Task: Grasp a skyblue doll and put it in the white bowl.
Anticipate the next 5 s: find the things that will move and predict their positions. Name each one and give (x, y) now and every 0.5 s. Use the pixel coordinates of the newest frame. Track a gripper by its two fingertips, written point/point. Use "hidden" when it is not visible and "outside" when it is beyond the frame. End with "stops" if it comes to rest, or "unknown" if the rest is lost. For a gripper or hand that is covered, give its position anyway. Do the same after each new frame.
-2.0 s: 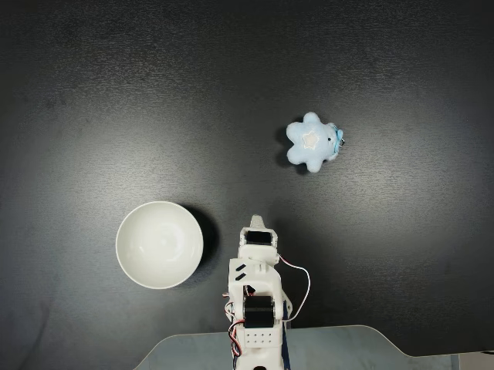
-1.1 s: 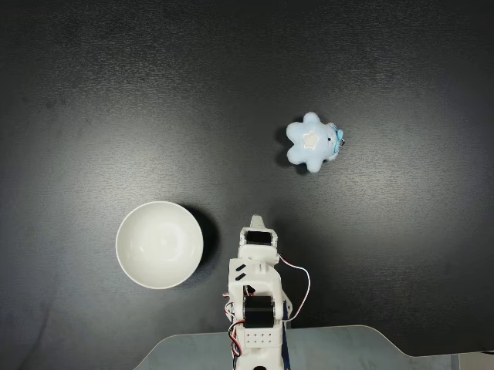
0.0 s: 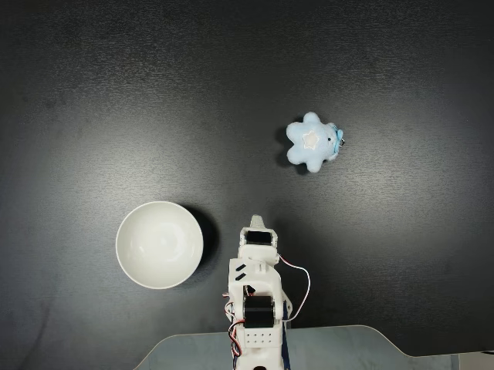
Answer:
white robot gripper: (257, 216)/(257, 219) (257, 216)/(257, 219) (257, 216)/(257, 219) (275, 172)/(274, 177) (305, 145)/(303, 151) (351, 142)/(347, 148) (398, 140)/(391, 145) (347, 174)/(346, 180) (318, 170)/(320, 175) (302, 157)/(314, 172) (283, 134)/(314, 171)

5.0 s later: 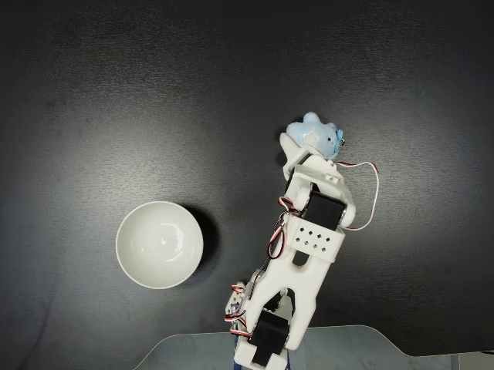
sky blue plush doll: (313, 142) (313, 142) (313, 142) (313, 142) (313, 142) (313, 142) (313, 142) (312, 141) (317, 145) (329, 147) (324, 153)
white robot gripper: (283, 134)/(314, 171) (276, 115)/(318, 159) (279, 111)/(320, 154) (294, 121)/(332, 160) (295, 123)/(333, 159) (293, 122)/(331, 156) (291, 121)/(330, 155) (292, 121)/(330, 154) (304, 131)/(330, 153) (325, 139)/(335, 149) (320, 135)/(327, 147)

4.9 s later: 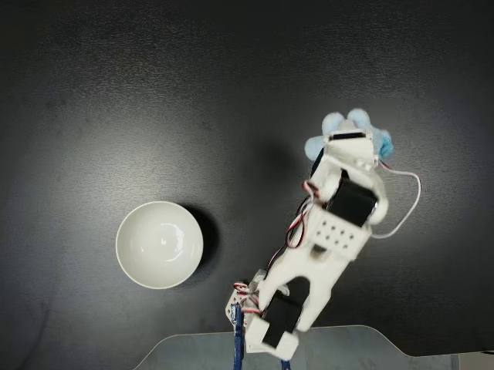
sky blue plush doll: (348, 141) (230, 203) (158, 251) (147, 274) (130, 281) (138, 278) (134, 275) (133, 268) (136, 255) (140, 243) (157, 233)
white robot gripper: (347, 121)/(352, 134) (211, 190)/(227, 198) (148, 255)/(163, 256) (141, 280)/(155, 278) (125, 289)/(139, 285) (133, 285)/(147, 282) (129, 283)/(143, 279) (128, 276)/(142, 272) (131, 263)/(145, 260) (134, 250)/(147, 248) (152, 239)/(165, 237)

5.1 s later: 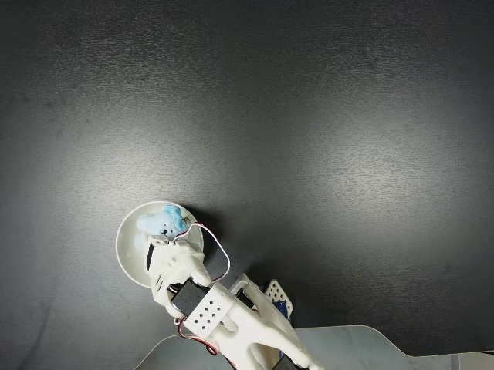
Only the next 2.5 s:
sky blue plush doll: (161, 230) (152, 243) (154, 245) (157, 246) (160, 247) (161, 248)
white robot gripper: (155, 237)/(168, 235) (147, 250)/(160, 247) (129, 250)/(163, 249) (125, 235)/(176, 240) (185, 170)/(220, 197) (235, 165)/(246, 183)

